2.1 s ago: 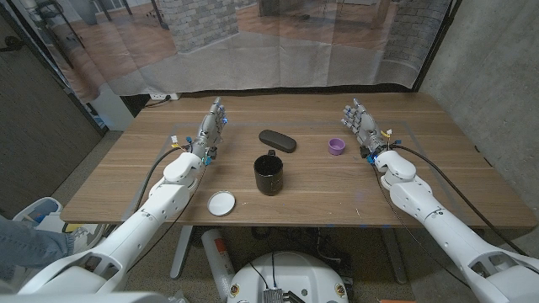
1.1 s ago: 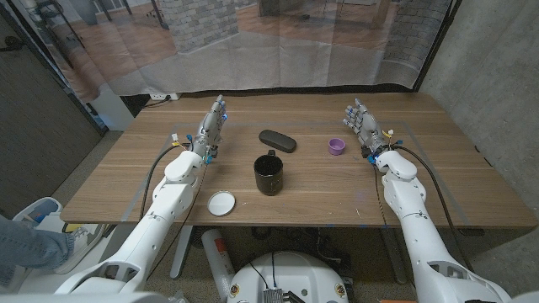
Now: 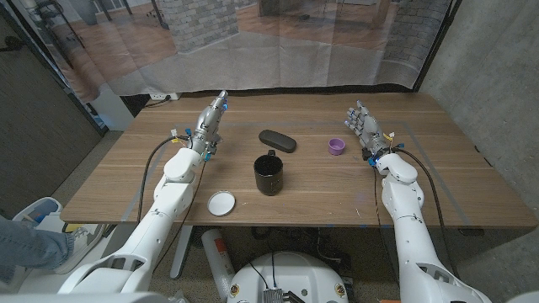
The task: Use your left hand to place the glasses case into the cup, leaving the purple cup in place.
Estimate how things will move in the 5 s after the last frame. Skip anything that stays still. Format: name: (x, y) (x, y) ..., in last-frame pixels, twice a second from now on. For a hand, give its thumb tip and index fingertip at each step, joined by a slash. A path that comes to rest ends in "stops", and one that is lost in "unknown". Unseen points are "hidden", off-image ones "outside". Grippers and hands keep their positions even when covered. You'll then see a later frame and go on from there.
left robot hand: (225, 91)/(226, 96) (226, 90)/(224, 90) (227, 88)/(223, 85) (231, 87)/(225, 81) (238, 89)/(228, 79) (245, 93)/(233, 78) (251, 97)/(238, 78) (255, 101)/(243, 80) (260, 106)/(249, 82) (263, 112)/(254, 85) (264, 117)/(258, 88)

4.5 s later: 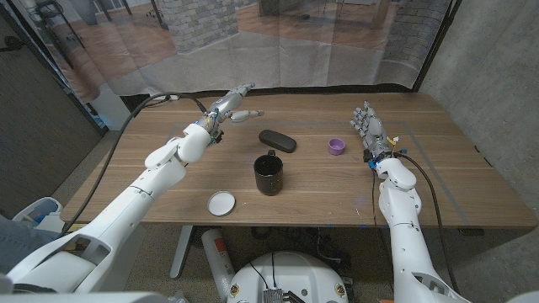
left robot hand: (264, 112)/(254, 85) (264, 117)/(258, 88) (263, 123)/(261, 92) (263, 128)/(263, 97) (263, 132)/(264, 102) (263, 136)/(267, 106) (263, 140)/(271, 110) (265, 142)/(274, 113) (268, 144)/(277, 116) (269, 147)/(279, 119) (271, 148)/(282, 122)

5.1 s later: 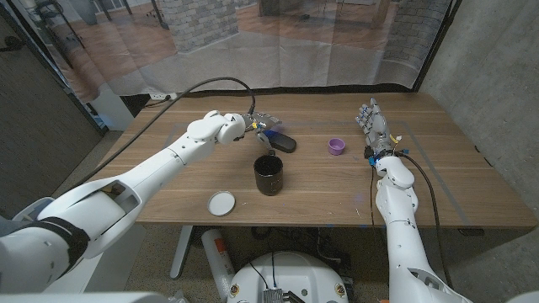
black glasses case: (277, 141) (278, 140) (280, 140) (280, 139) (280, 138) (279, 138) (278, 138) (275, 136) (271, 132) (266, 128) (261, 126)
left robot hand: (271, 148)/(282, 123) (274, 149)/(283, 125) (276, 149)/(284, 126) (277, 147)/(283, 127) (277, 146)/(282, 128) (275, 146)/(281, 128) (274, 146)/(281, 128) (270, 144)/(278, 126) (266, 140)/(274, 122) (262, 137)/(270, 119) (257, 134)/(265, 116)

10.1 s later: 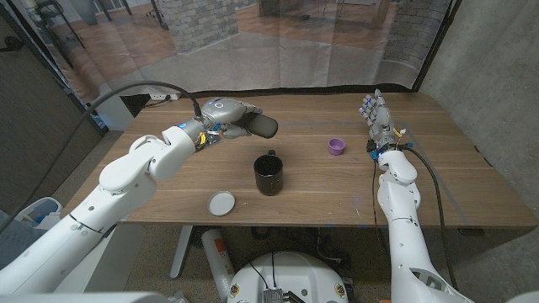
black glasses case: (253, 123) (252, 126) (250, 130) (251, 132) (252, 132) (255, 133) (257, 133) (256, 135) (255, 137) stops
left robot hand: (250, 134)/(262, 111) (248, 137)/(261, 115) (247, 140)/(260, 118) (246, 142)/(261, 120) (247, 142)/(263, 121) (248, 141)/(265, 121) (249, 141)/(267, 121) (248, 142)/(266, 124) (246, 144)/(264, 126) stops
right robot hand: (377, 89)/(367, 96) (378, 88)/(368, 95) (379, 88)/(369, 94) (380, 87)/(370, 93) (382, 87)/(372, 94) (384, 88)/(373, 94) (386, 88)/(375, 94) (387, 89)/(376, 95) stops

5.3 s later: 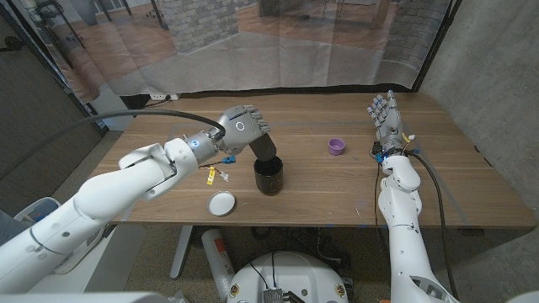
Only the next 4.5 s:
black glasses case: (259, 141) (260, 144) (263, 148) (265, 152) (267, 157) (270, 160) stops
left robot hand: (251, 146)/(269, 130) (253, 150)/(270, 134) (257, 153)/(274, 138) (259, 156)/(277, 141) (262, 159)/(280, 145) (264, 162)/(282, 149) (265, 162)/(286, 149) (265, 162)/(286, 147) (266, 161)/(286, 141) (269, 153)/(287, 129)
right robot hand: (390, 90)/(379, 96) (390, 92)/(379, 97) (391, 93)/(380, 98) (392, 94)/(381, 100) (392, 95)/(382, 101) (395, 97)/(383, 103) stops

